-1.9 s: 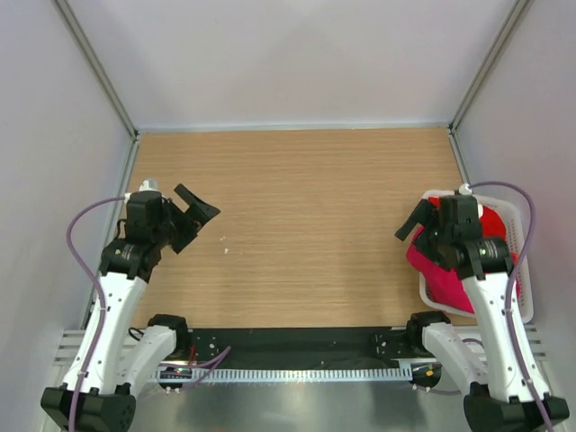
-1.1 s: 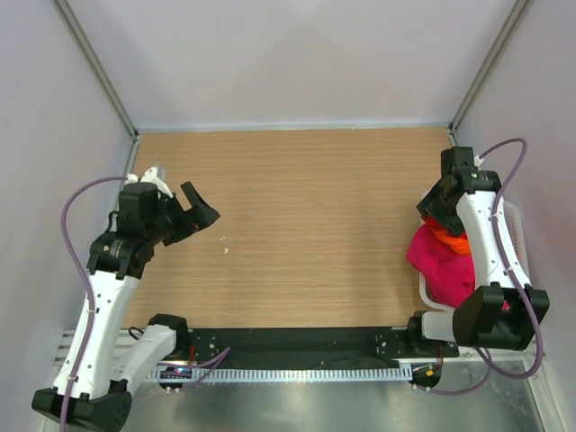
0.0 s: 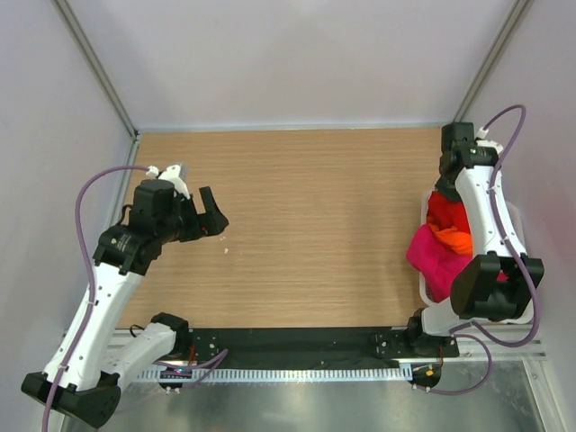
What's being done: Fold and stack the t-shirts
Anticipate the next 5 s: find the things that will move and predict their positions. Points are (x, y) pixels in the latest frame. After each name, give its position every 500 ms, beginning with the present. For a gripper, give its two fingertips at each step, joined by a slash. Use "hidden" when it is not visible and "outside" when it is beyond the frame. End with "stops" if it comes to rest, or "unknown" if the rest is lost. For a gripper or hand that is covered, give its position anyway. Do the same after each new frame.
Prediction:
red t-shirt: (462, 215) (460, 158) (388, 185) (316, 213) (256, 237) (256, 237) (257, 238) (284, 223) (287, 216) (282, 207) (268, 257)
robot's left gripper: (196, 226)/(227, 220) (192, 219)/(223, 214) (184, 221)/(213, 211) (200, 242)/(225, 226) (200, 228)/(222, 213) (201, 230)/(220, 219) (208, 222)/(208, 222) (175, 200)/(175, 200) (175, 203)/(175, 203) (183, 200)/(183, 200) (174, 250)/(182, 244)
robot's right gripper: (454, 201)/(454, 201) (475, 97)/(475, 97) (306, 166)/(307, 166) (331, 251)/(354, 257) (293, 250)/(312, 255) (288, 255)/(305, 258) (299, 249)/(299, 249) (350, 181)/(350, 181) (353, 174)/(353, 174) (347, 182)/(347, 182) (317, 237)/(317, 237)

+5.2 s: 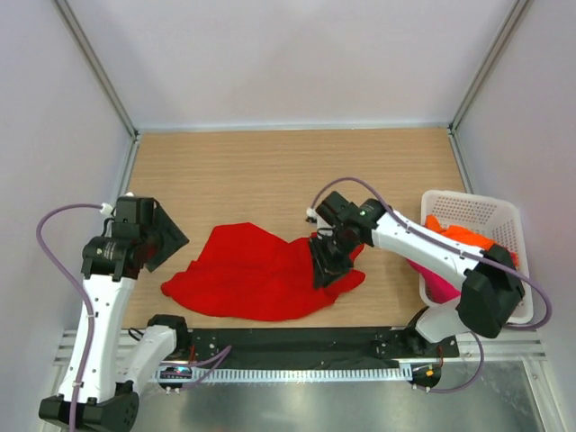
robot's left gripper: (167, 255)/(186, 239) (195, 220)/(211, 209) (209, 216)/(224, 210) (220, 223)/(235, 220) (234, 222)/(234, 222) (208, 193)/(208, 193) (208, 217)/(211, 215) (218, 211)/(231, 207) (222, 225)/(236, 224) (234, 223)/(234, 223) (201, 215)/(201, 215)
robot's right gripper: (315, 285)/(322, 284) (343, 242)/(367, 251) (353, 244)/(372, 250) (353, 240)/(371, 245) (359, 238)/(363, 239) (366, 204)/(366, 204) (354, 278)/(367, 278) (358, 252)/(376, 257) (357, 267)/(375, 272) (354, 265)/(363, 268) (332, 254)/(336, 253)

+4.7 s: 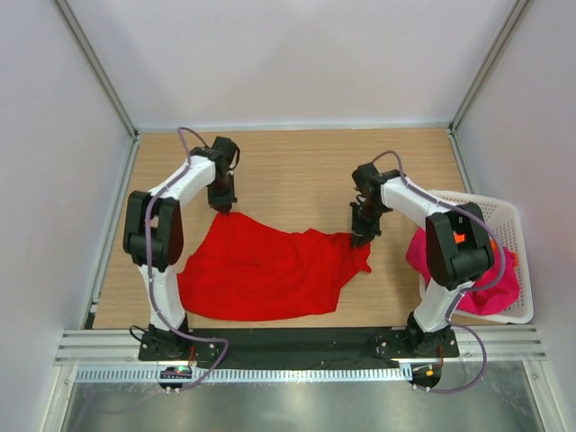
robot's left gripper: (226, 213)/(226, 213) (215, 255)/(215, 255) (219, 268)/(241, 265) (214, 266)/(232, 263) (239, 286)/(244, 285) (229, 287)/(242, 285) (223, 293)/(236, 291) (229, 294)/(235, 293) (228, 296)/(238, 294) (229, 298)/(235, 297) (231, 282)/(231, 282)
robot's right gripper: (352, 248)/(355, 248) (335, 265)/(346, 263) (347, 262)/(361, 262) (345, 274)/(359, 275) (346, 278)/(360, 279) (346, 280)/(360, 281) (348, 283)/(362, 285) (347, 282)/(361, 284) (347, 283)/(361, 285) (348, 285)/(362, 288) (354, 283)/(365, 288)

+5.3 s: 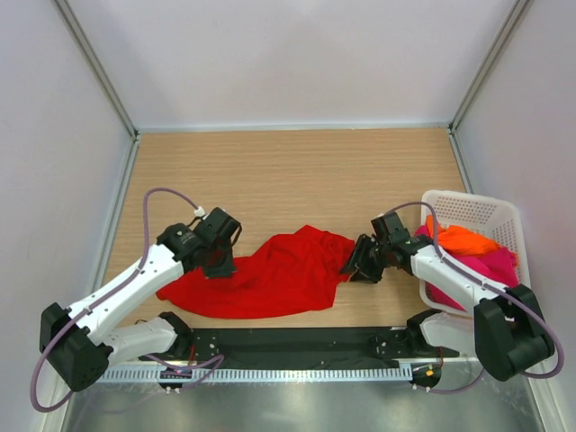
red t-shirt: (264, 277) (264, 277) (264, 277) (264, 276) (264, 258) (270, 204) (290, 158) (297, 160) (293, 168) (291, 131) (291, 127)
robot's left gripper: (230, 274)/(230, 274) (227, 269)/(227, 269) (227, 265)/(227, 265) (225, 263)/(225, 263) (193, 211)/(193, 211) (151, 163)/(151, 163) (114, 100)/(114, 100) (59, 95)/(59, 95) (122, 50)/(122, 50) (156, 64)/(156, 64) (66, 85)/(66, 85)
robot's right gripper: (340, 272)/(350, 279) (338, 276)/(346, 282) (340, 276)/(343, 279) (348, 276)/(348, 276) (380, 212)/(380, 212) (432, 121)/(432, 121) (488, 60)/(488, 60) (553, 22)/(553, 22) outside outside (511, 1)/(511, 1)

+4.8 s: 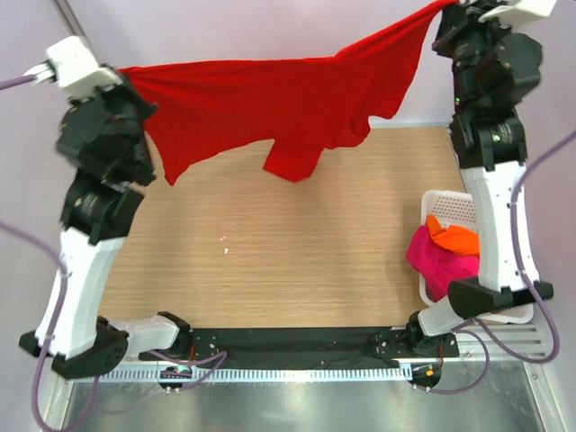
red t-shirt: (279, 101) (311, 169) (326, 230) (295, 196) (290, 191) stops
robot's left gripper: (121, 72)/(121, 72) (34, 101)/(34, 101) (160, 122)/(160, 122) (175, 147)/(175, 147) (179, 133)/(192, 126) (154, 169)/(168, 160) (172, 232)/(179, 224) (181, 242)/(189, 232) (182, 243)/(188, 234) (185, 238)/(186, 236) (186, 237)/(186, 237)
robot's right gripper: (453, 1)/(453, 1) outside (441, 32)/(441, 32) (368, 89)/(368, 89) (360, 79)/(370, 82) (365, 137)/(386, 145) (343, 240)/(361, 242) (345, 246)/(363, 248) (347, 253)/(365, 256) (347, 264)/(367, 268) (345, 276)/(358, 280)

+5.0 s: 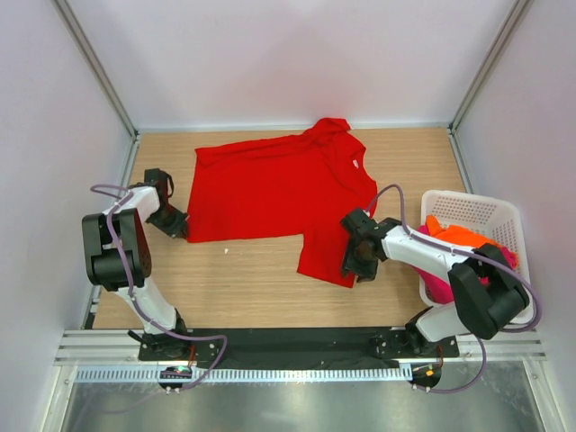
red t-shirt: (290, 195) (289, 196) (292, 197) (302, 201) (312, 204) (311, 224) (300, 231) (292, 229) (290, 226) (290, 231) (291, 236)
robot's left gripper: (186, 237)/(186, 237) (185, 240)/(185, 240) (181, 231)/(181, 231) (152, 171)/(152, 171) (107, 115)/(107, 115) (75, 111)/(75, 111) (180, 153)/(180, 153) (190, 162)/(190, 162) (188, 158)/(188, 158) (190, 181)/(190, 181) (190, 191)/(190, 191)
robot's right gripper: (345, 276)/(358, 280) (346, 279)/(354, 282) (366, 257)/(366, 257) (402, 162)/(402, 162) (530, 132)/(530, 132) (530, 101)/(530, 101) (383, 104)/(383, 104) (350, 127)/(350, 127) (351, 127)/(351, 127) (364, 142)/(364, 142) (369, 181)/(369, 181)

